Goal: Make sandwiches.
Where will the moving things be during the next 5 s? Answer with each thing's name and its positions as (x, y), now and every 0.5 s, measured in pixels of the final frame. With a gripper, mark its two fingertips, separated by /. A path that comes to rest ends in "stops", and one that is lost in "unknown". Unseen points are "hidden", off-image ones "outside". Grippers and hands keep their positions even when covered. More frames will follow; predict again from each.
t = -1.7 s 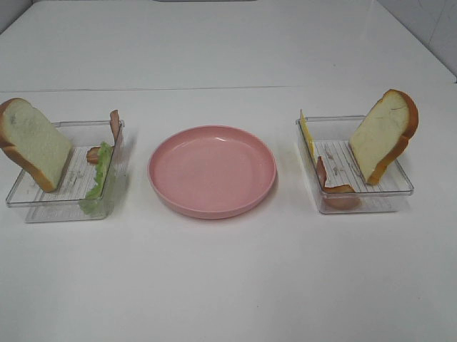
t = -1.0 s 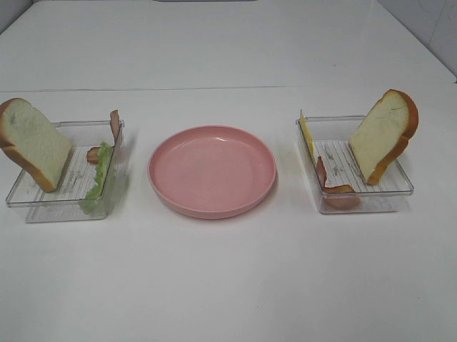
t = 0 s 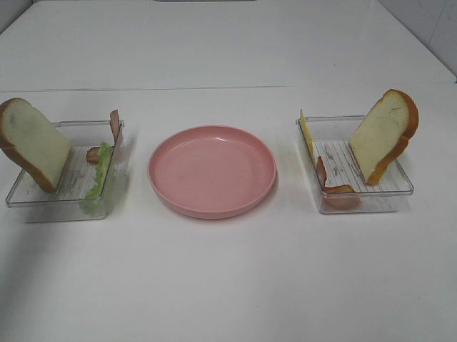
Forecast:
white bread slice: (34, 145) (34, 145) (34, 145) (35, 145) (33, 141) (15, 61) (85, 68) (194, 127) (208, 150) (216, 157) (222, 159)
left gripper: outside (38, 108)/(0, 109) (58, 127)/(5, 131) (40, 138)/(24, 140) (34, 134)/(21, 137) outside outside (197, 118)/(184, 124) (211, 142)/(198, 147) (218, 149)/(205, 153) (221, 152)/(209, 157)

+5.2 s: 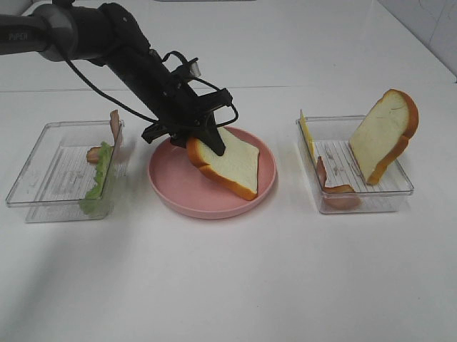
white bread slice: (224, 161) (218, 166) (215, 171) stops
green lettuce leaf: (99, 178) (99, 178) (99, 178) (99, 178) (99, 178) (99, 178) (98, 178) (96, 179) (94, 177) (126, 170) (180, 158)
left gripper: (221, 155)/(210, 159) (222, 155)/(179, 160) (214, 98)/(165, 101) (143, 84)/(84, 75) (134, 133)/(77, 120) (134, 165)/(82, 151) (125, 175)/(83, 163) (108, 176)/(94, 171) (104, 172)/(97, 170) (134, 164)/(129, 162) (185, 153)/(180, 151)

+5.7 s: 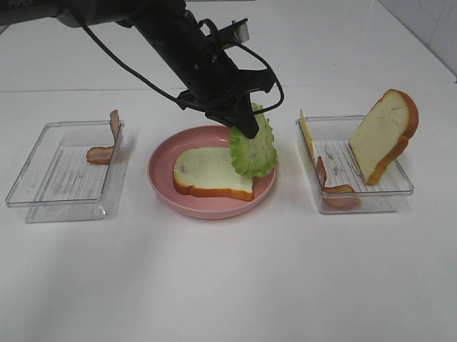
green lettuce leaf: (253, 142) (233, 151) (214, 160) (211, 165) stops
bacon strip: (109, 142) (109, 142) (109, 142) (109, 142) (109, 142) (109, 142) (109, 142) (109, 142) (109, 142) (110, 139) (125, 118)
left gripper: (253, 138)/(248, 136) (229, 146)/(224, 144) (204, 155)/(199, 151) (213, 147)/(181, 135) (195, 118)/(139, 100) (151, 108)/(89, 93) (134, 135)/(73, 130) (141, 138)/(86, 135) (134, 133)/(99, 131) (120, 127)/(115, 125) (127, 102)/(123, 101)

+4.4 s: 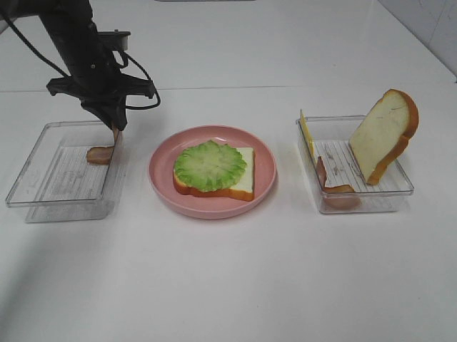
bacon strip: (109, 142) (115, 125) (166, 90) (214, 110) (261, 130) (240, 145) (225, 154) (217, 157) (213, 158) (209, 160) (209, 160)
left gripper: (121, 130)/(116, 129) (118, 110)/(114, 109) (161, 72)/(156, 71) (210, 92)/(205, 91) (258, 113)/(253, 112) (230, 127)/(226, 126) (209, 139)/(205, 137) (199, 144)/(194, 141) (203, 147)/(182, 139) (201, 137)/(148, 119) (123, 93)/(74, 77)

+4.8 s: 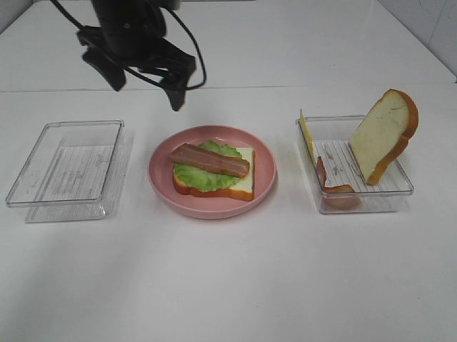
left gripper: (176, 110)/(118, 90) (42, 68)/(7, 56) outside outside outside outside outside outside outside outside outside
right gripper: outside outside outside outside outside outside outside outside (398, 131)/(456, 131) (339, 135)/(392, 135) (299, 161)/(345, 159)

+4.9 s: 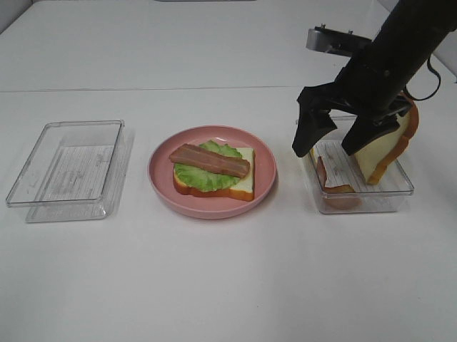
bacon strip: (333, 189) (333, 189) (333, 189) (334, 189) (324, 164) (305, 116) (268, 129) (231, 146) (193, 162) (202, 160) (212, 157)
right gripper: (298, 156)/(347, 154) (299, 175)/(341, 172) (306, 183)/(333, 181) (315, 183)/(326, 182) (316, 156)/(320, 157) (310, 107)/(314, 109) (274, 119)/(278, 121) (236, 136)/(240, 137) (199, 152)/(203, 154) (211, 149)/(218, 150) (223, 146)/(233, 147)

